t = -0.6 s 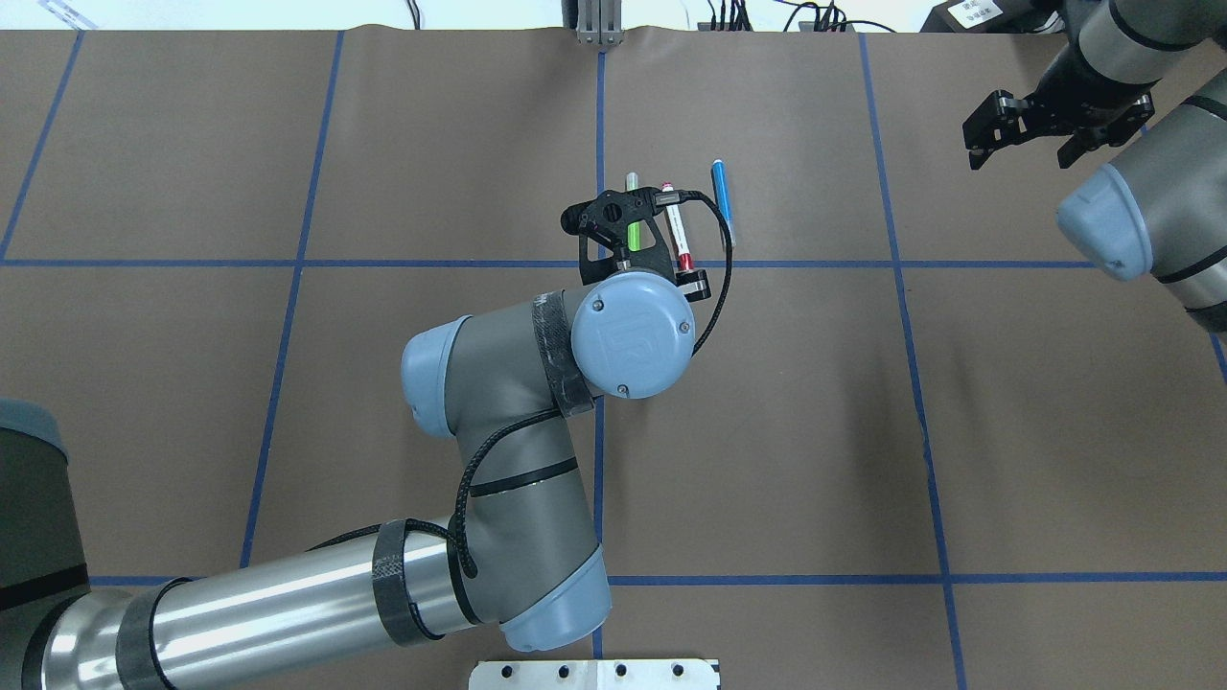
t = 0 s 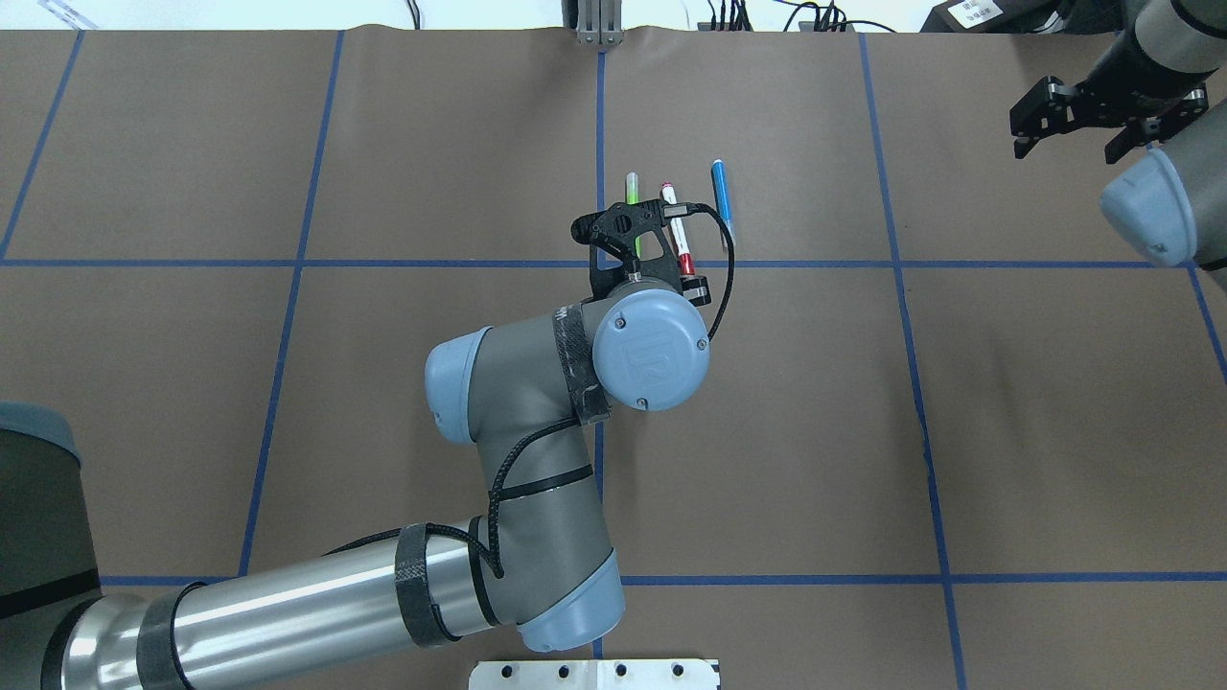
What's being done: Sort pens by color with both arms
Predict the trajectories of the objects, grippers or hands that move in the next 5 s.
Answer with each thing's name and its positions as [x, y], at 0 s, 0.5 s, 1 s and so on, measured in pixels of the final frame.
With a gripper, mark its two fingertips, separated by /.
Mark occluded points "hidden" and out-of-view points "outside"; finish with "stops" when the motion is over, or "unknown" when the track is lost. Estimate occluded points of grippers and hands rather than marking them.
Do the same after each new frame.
robot's left gripper: [617, 297]/[658, 288] [622, 305]/[663, 296] [633, 307]/[664, 301] [632, 304]/[663, 297] [639, 301]/[659, 297] [644, 299]/[656, 297] [653, 290]/[666, 288] [646, 269]/[661, 268] [613, 187]/[620, 186] [580, 164]/[581, 164] [542, 150]/[565, 149]

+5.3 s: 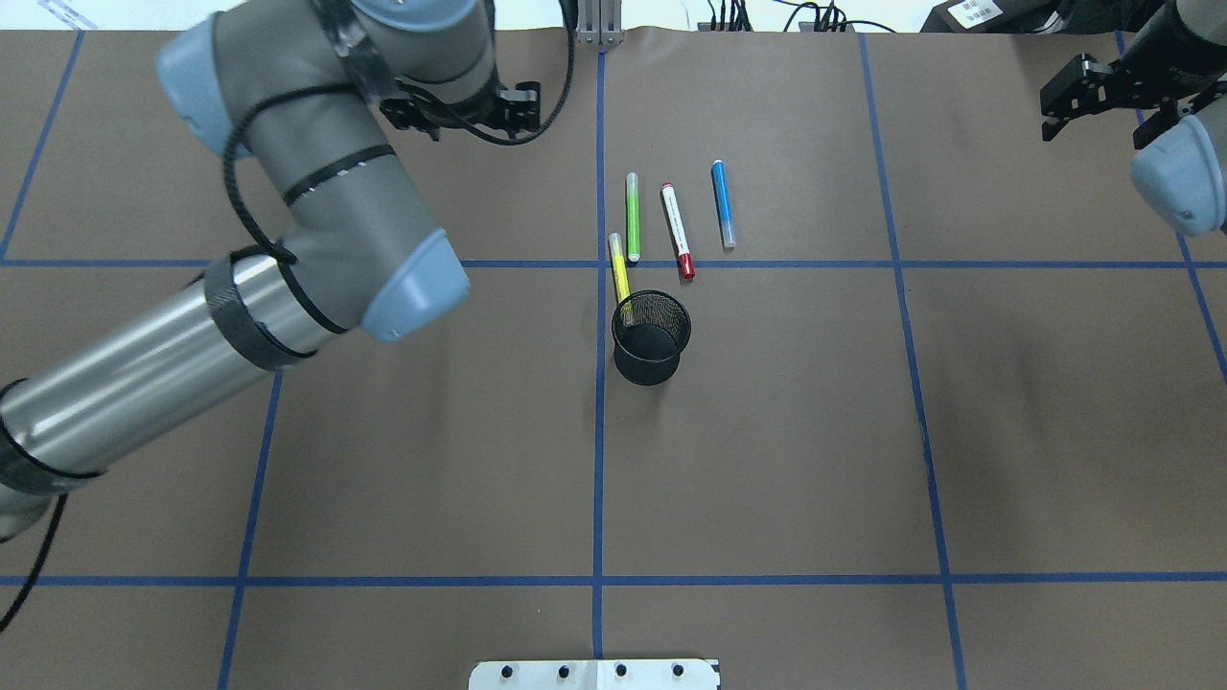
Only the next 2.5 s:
robot's left gripper: [447, 132]/[510, 134] [247, 78]/[332, 88] [24, 39]/[111, 58] outside outside outside
robot's right gripper: [1047, 136]/[1132, 144] [1127, 143]/[1214, 142] outside outside outside outside

